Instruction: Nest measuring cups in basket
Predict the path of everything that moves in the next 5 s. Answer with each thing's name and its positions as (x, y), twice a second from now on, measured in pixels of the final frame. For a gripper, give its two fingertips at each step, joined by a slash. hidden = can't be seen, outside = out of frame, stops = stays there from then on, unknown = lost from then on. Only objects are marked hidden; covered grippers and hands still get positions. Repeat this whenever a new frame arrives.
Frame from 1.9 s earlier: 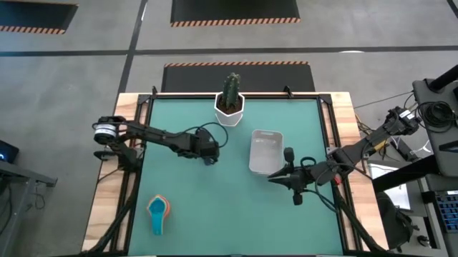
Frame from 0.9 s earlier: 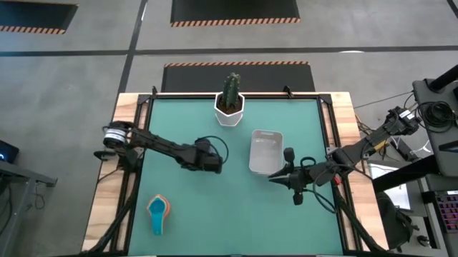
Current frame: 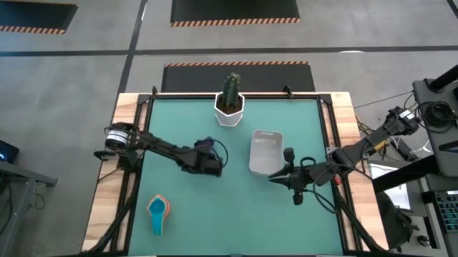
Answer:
purple measuring cup: (207, 149) (205, 151) (190, 172) (170, 194) (161, 203) (158, 206) (155, 209) stops
robot's left gripper: (202, 152)/(209, 154) (199, 155)/(206, 159) (189, 178)/(196, 182) (163, 206)/(171, 208) (148, 213)/(156, 215) (148, 215)/(156, 217) (148, 216)/(156, 218) (147, 217)/(159, 219) (142, 223)/(143, 224) (146, 227)/(146, 227) (147, 230)/(147, 230)

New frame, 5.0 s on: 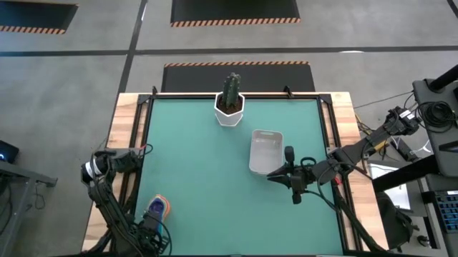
purple measuring cup: (155, 211) (155, 212) (155, 212) (155, 212) (155, 212) hidden hidden hidden (175, 200) (197, 187) (230, 166)
blue and orange measuring cup stack: (158, 212) (158, 212) (158, 212) (158, 212) (158, 212) (159, 211) (164, 209) (169, 206) (179, 201) (201, 186) (233, 164)
robot's left gripper: (147, 229)/(147, 229) (151, 231)/(151, 231) (168, 232)/(168, 232) (166, 217)/(171, 219) (159, 209)/(173, 215) (160, 206)/(172, 211) (160, 205)/(168, 208) (169, 206)/(172, 208) (180, 201)/(183, 204) (202, 192)/(204, 195) (237, 165)/(237, 169)
robot's right gripper: (273, 174)/(273, 173) (273, 174)/(273, 173) (273, 174)/(273, 173) (273, 174)/(273, 173) (273, 174)/(273, 173) (273, 174)/(273, 173) (273, 174)/(273, 173) (273, 175)/(273, 173) (273, 175)/(273, 173) (275, 171)/(274, 169) (292, 174)/(291, 173)

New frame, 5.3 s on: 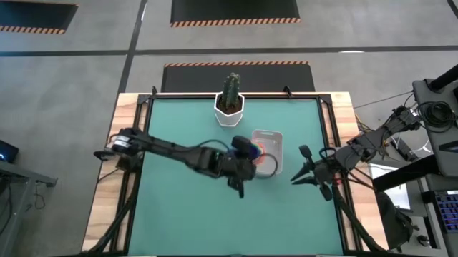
purple measuring cup: (249, 155) (253, 149) (257, 143) (262, 138) hidden hidden hidden hidden hidden hidden hidden
blue and orange measuring cup stack: (252, 155) (256, 149) (261, 143) (266, 138) (268, 145) (268, 148) stops
robot's left gripper: (252, 158)/(251, 162) (267, 150)/(267, 153) (268, 135)/(270, 139) (269, 137)/(272, 140) (269, 144)/(271, 147) (269, 147)/(271, 150) (270, 149)/(272, 152) (269, 151)/(271, 154) (269, 152)/(271, 155) (269, 151)/(273, 157) (273, 150)/(277, 157)
robot's right gripper: (299, 180)/(298, 178) (304, 183)/(303, 182) (304, 183)/(303, 181) (304, 183)/(303, 181) (312, 182)/(311, 181) stops

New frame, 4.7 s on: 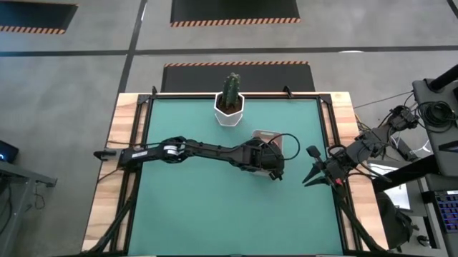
robot's left gripper: (270, 151)/(275, 158) (275, 149)/(279, 156) (275, 149)/(279, 157) (266, 185)/(264, 192) (246, 189)/(246, 190) (234, 178)/(233, 179) (210, 161)/(210, 162) (190, 154)/(190, 155) (181, 151)/(181, 152) (179, 149)/(179, 150) (179, 148)/(179, 149)
robot's right gripper: (311, 182)/(310, 180) (311, 182)/(310, 181) (311, 182)/(310, 181) (306, 181)/(305, 179) (300, 183)/(299, 181) (296, 176)/(295, 174) (289, 161)/(288, 160) (294, 157)/(294, 155) (301, 155)/(301, 153) (294, 159)/(294, 158) (294, 159)/(294, 158)

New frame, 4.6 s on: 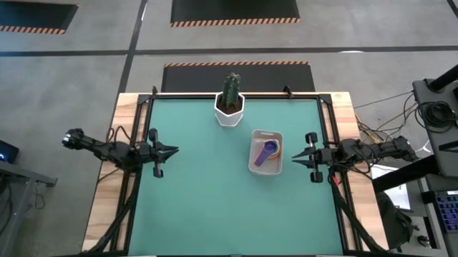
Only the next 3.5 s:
robot's left gripper: (179, 149)/(179, 150) (178, 144)/(178, 145) (176, 139)/(177, 140) stops

